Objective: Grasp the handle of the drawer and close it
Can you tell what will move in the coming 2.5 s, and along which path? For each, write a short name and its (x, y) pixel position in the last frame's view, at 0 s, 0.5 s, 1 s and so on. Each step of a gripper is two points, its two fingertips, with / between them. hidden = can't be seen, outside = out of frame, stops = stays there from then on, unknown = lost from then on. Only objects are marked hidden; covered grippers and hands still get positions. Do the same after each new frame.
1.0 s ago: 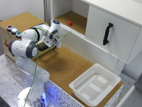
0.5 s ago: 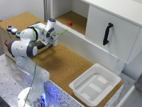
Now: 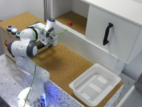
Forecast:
wooden drawer with black handle: (38, 44) (36, 43) (34, 42) (33, 41) stops
gripper: (49, 44)/(49, 44) (47, 42)/(47, 42) (44, 41)/(44, 41) (42, 40)/(42, 40) (49, 42)/(48, 41) (53, 44)/(50, 38)

